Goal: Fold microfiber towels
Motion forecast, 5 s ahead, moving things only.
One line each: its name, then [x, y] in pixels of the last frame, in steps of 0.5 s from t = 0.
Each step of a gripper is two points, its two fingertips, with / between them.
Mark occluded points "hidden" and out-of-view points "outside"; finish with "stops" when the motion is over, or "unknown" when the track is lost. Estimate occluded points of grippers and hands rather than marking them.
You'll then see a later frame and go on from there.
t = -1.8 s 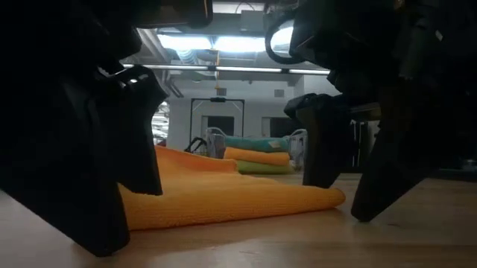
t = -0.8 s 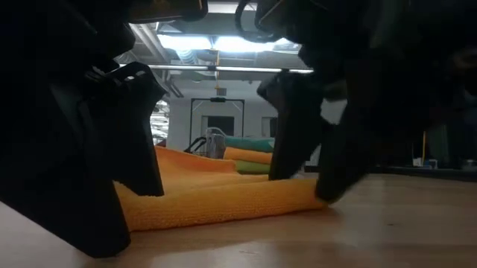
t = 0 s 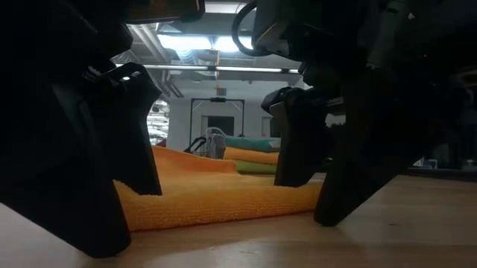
orange microfiber towel: [195, 194] [195, 194] [197, 194] [198, 194] [225, 192] [257, 97] [226, 122] [220, 168] [223, 188] [224, 189] [222, 193]
robot's left gripper: [140, 228]/outside [138, 230]/outside [135, 231]/outside [134, 230]/[96, 267] [127, 224]/[126, 225] outside outside [138, 116]/[138, 116] [153, 157]/[153, 157] [161, 157]/[160, 158] [163, 164]/[157, 171]
robot's right gripper: [332, 265]/[291, 237] [331, 265]/[297, 238] [338, 252]/[300, 225] [334, 250]/[303, 228] [345, 240]/[342, 238] [440, 105]/[437, 105] [416, 10]/[412, 12] [315, 155]/[314, 155] [297, 189]/[297, 188] [301, 192]/[295, 188] [298, 183]/[280, 171]

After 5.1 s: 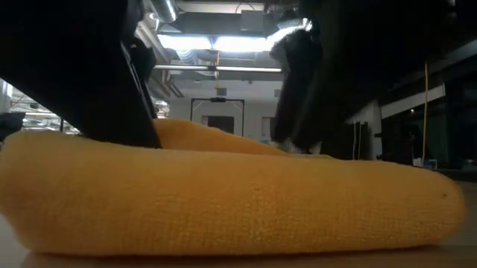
orange microfiber towel: [222, 194] [222, 192] [222, 192] [222, 192] [222, 192] [222, 192] [227, 194] [233, 197] [238, 199] [257, 197] [278, 192]
robot's left gripper: [163, 164]/[157, 171] [175, 138]/[158, 148] [161, 56]/[148, 47] [90, 17]/outside [113, 77]/[78, 71] [141, 56]/[85, 46] [135, 138]/[28, 148] [128, 204]/[26, 239] [150, 205]/[78, 237] [167, 195]/[111, 224] [145, 156]/[94, 172]
robot's right gripper: [296, 163]/[276, 154] [293, 119]/[276, 118] [336, 120]/[301, 129] [351, 131]/[330, 130] [345, 89]/[319, 118] [313, 102]/[285, 148] [267, 148]/[253, 192] [285, 155]/[262, 217] [252, 215]/[239, 260] [253, 254]/outside [248, 258]/[247, 259]

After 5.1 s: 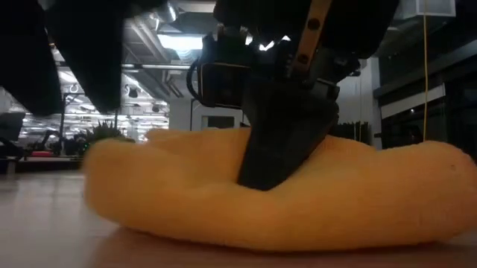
orange microfiber towel: [282, 191] [261, 63] [265, 75] [261, 100] [257, 124] [256, 132] stops
robot's left gripper: [115, 120]/[61, 126] [83, 70]/[43, 72] [124, 127]/[104, 139] [155, 135]/[147, 143] [154, 150]/[147, 157] [153, 150]/[146, 156] [147, 120]/[137, 126] [153, 65]/[148, 62] [142, 80]/[137, 74] [134, 98]/[131, 92] [134, 98]/[131, 91]
robot's right gripper: [243, 235]/[243, 237] [245, 75]/[245, 76] [255, 75]/[255, 76] [253, 119]/[253, 119] [251, 127]/[250, 130] [242, 115]/[243, 118] [259, 82]/[264, 94] [296, 28]/[296, 48] [339, 30]/[334, 55] [357, 48]/[349, 68] [373, 63]/[365, 78]

